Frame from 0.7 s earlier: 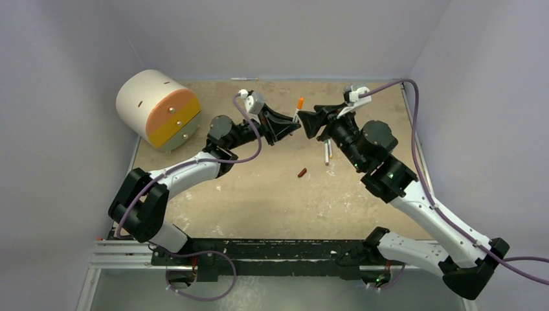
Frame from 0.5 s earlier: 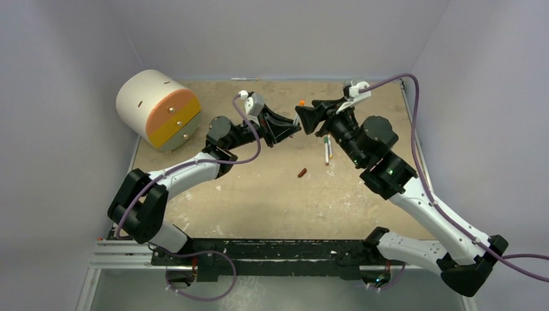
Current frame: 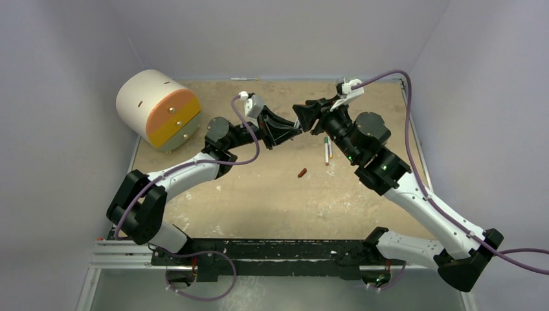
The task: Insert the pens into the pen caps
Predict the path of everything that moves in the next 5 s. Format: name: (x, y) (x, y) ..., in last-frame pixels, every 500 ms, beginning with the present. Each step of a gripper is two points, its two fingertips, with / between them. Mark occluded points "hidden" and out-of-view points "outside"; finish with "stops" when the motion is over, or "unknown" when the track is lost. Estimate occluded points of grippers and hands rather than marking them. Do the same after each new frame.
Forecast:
robot's left gripper: (301, 127)/(302, 130) (301, 127)/(302, 130) (302, 126)/(302, 129) (301, 123)/(302, 125) (303, 122)/(304, 125) (305, 125)/(306, 127) (304, 129)/(305, 131) (303, 130)/(304, 132) (303, 131)/(304, 133) (306, 128)/(307, 130) (304, 112)/(305, 114)
robot's right gripper: (295, 104)/(305, 100) (299, 102)/(301, 102) (300, 102)/(302, 101) (299, 100)/(301, 99) (300, 101)/(302, 101) (300, 106)/(302, 106) (301, 110)/(303, 110) (300, 112)/(302, 112) (292, 117)/(294, 117) (302, 114)/(304, 114) (299, 134)/(309, 132)

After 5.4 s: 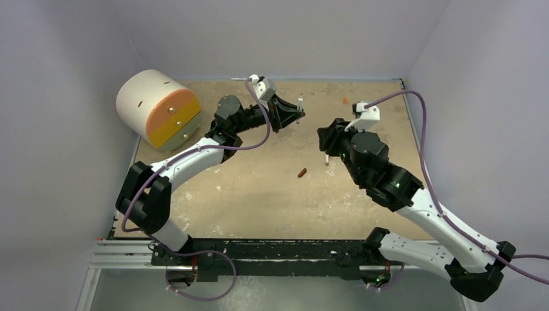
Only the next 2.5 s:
white pen: (299, 108) (299, 109) (300, 105) (302, 104) (290, 127) (280, 144)
robot's left gripper: (303, 110)/(305, 112) (303, 111)/(304, 113) (302, 108)/(304, 110) (307, 109)/(308, 110) (291, 128)/(293, 128) (276, 143)/(288, 144)
robot's right gripper: (320, 128)/(330, 128) (332, 123)/(344, 125) (334, 127)/(345, 129) (319, 128)/(332, 127) (316, 132)/(329, 131) (317, 138)/(330, 138)

